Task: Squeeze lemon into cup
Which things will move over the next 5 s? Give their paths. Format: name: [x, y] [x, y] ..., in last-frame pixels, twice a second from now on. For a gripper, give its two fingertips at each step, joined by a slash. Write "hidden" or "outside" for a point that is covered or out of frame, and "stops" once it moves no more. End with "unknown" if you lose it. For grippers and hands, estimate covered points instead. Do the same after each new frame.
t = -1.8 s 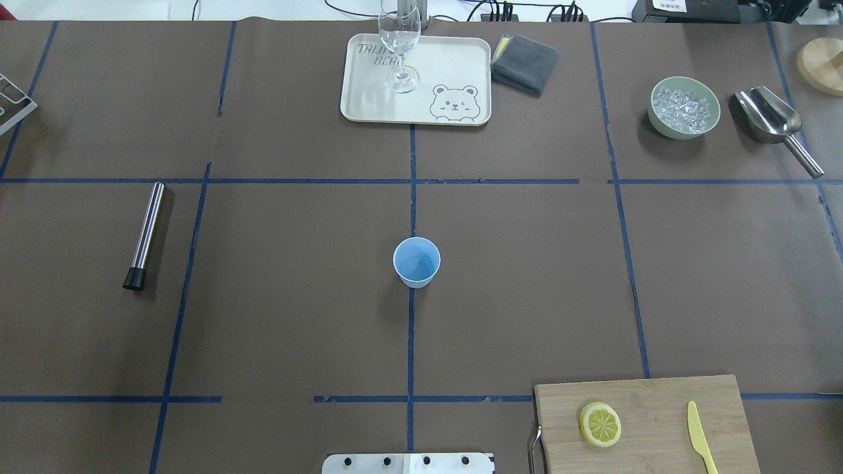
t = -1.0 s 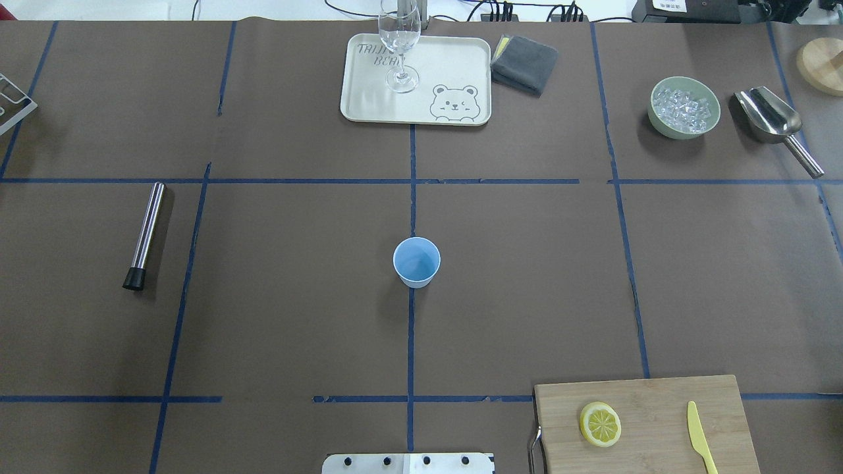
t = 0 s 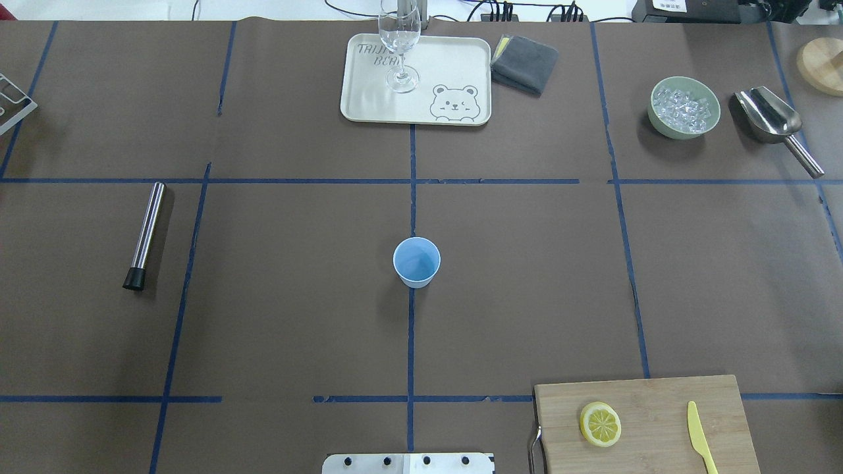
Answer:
robot's right gripper: outside outside outside [739, 249]/[791, 236] [644, 323]/[701, 314] [606, 394]/[664, 391] [571, 423]/[628, 420] [561, 424]/[617, 421] [570, 425]/[623, 422] [570, 426]/[621, 422] [575, 421]/[615, 419]

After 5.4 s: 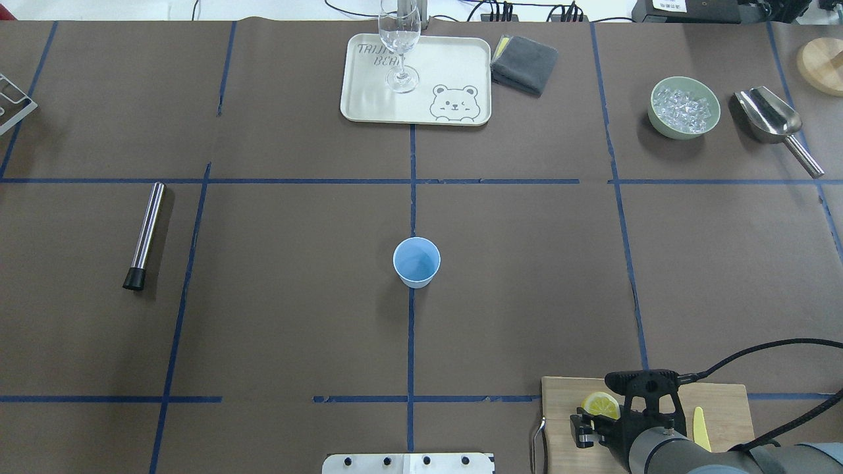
lemon slice: [602, 409] [582, 388] [562, 367] [547, 350] hidden hidden [418, 258] [416, 261] stops
robot's right gripper: [576, 411]/[612, 409] [570, 399]/[608, 399] [566, 383]/[588, 384] [514, 340]/[533, 342] [457, 276]/[476, 278] [414, 239]/[432, 242] [409, 236]/[427, 238] [405, 235]/[424, 237] [385, 234]/[441, 237] [397, 216]/[455, 216] [489, 146]/[546, 137]

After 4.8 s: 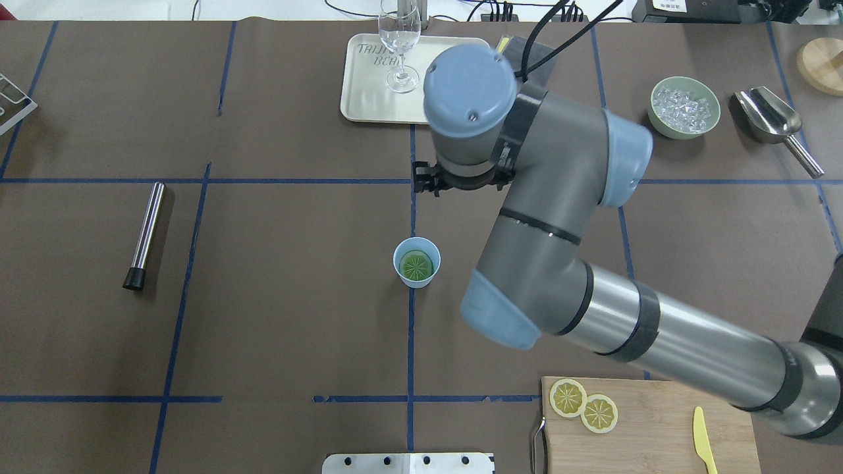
steel muddler with black tip: [145, 237] [145, 237] [145, 237] [145, 237] [145, 237] [145, 237] [145, 237] [145, 237] [146, 237] [149, 236] [159, 210]
robot's left gripper: outside outside outside outside outside outside/[33, 163] [46, 174]/[89, 188] [105, 185]/[139, 191] [141, 205]/[170, 211] [160, 213]/[174, 216] [164, 190]/[178, 194]
robot's right gripper: [452, 170]/[509, 164] [599, 101]/[657, 89] [763, 124]/[821, 107] outside outside outside outside outside stops

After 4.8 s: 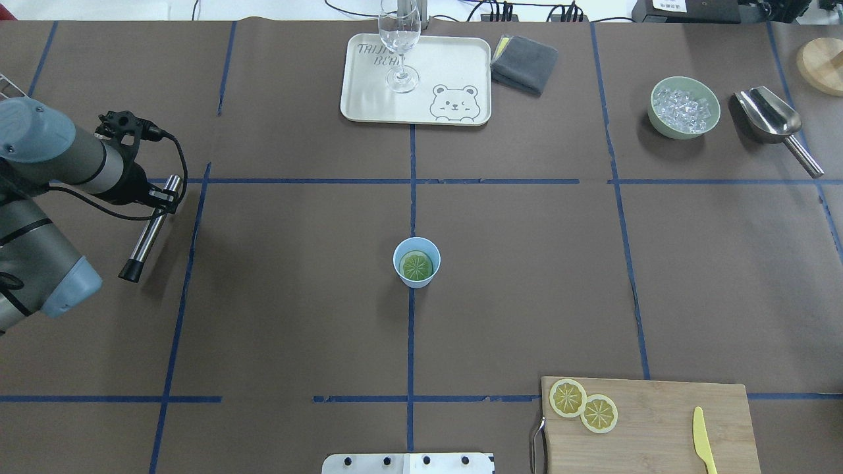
steel muddler with black tip: [151, 229] [175, 170] [234, 139] [301, 140] [367, 169] [412, 189] [432, 206] [430, 225] [425, 229] [422, 232] [422, 225]
robot's left gripper: [162, 204]/[175, 208] [186, 146]/[198, 153] [241, 93]/[253, 103] [311, 112]/[320, 124] [382, 146]/[389, 161] [422, 161]/[431, 176] [440, 179]/[450, 194] [437, 200]/[446, 214] [432, 201]/[442, 215] [426, 212]/[435, 224] [431, 205]/[440, 218]

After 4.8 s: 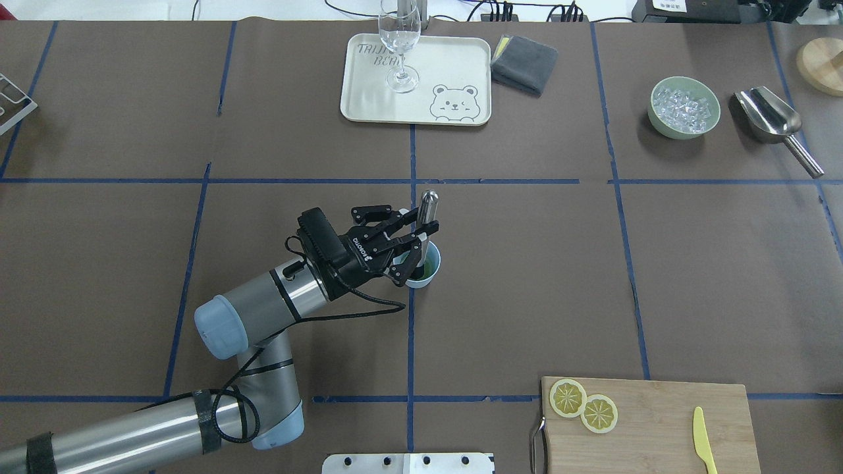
steel muddler with black tip: [423, 236] [420, 203] [413, 168] [381, 133] [313, 120] [219, 143] [153, 180] [149, 198] [148, 209] [145, 222] [141, 227]
robot's left gripper: [428, 211]/[438, 224] [429, 176]/[440, 189] [416, 147]/[428, 158] [392, 94]/[406, 102] [324, 93]/[339, 101] [225, 112]/[240, 120] [161, 154]/[177, 160] [149, 174]/[165, 176] [151, 188]/[167, 191] [147, 198]/[162, 201] [142, 202]/[159, 205]

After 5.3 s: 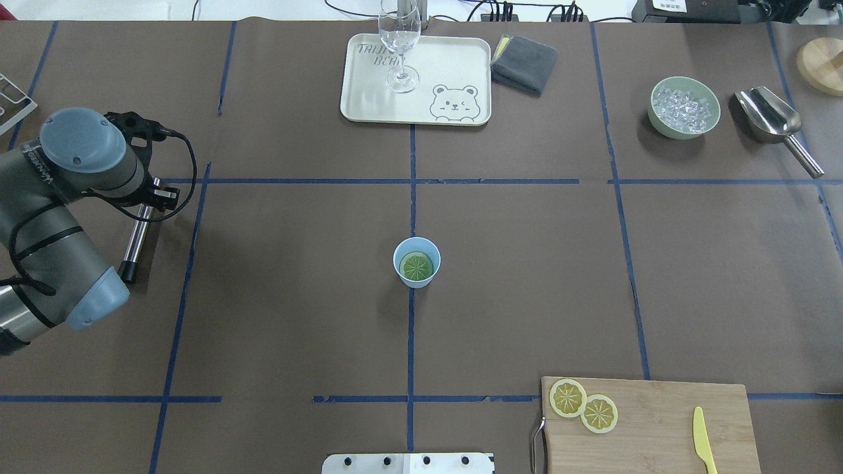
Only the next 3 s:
robot's left gripper: [135, 201]/[162, 206] [128, 181]/[178, 195] outside/[35, 116] outside outside outside outside

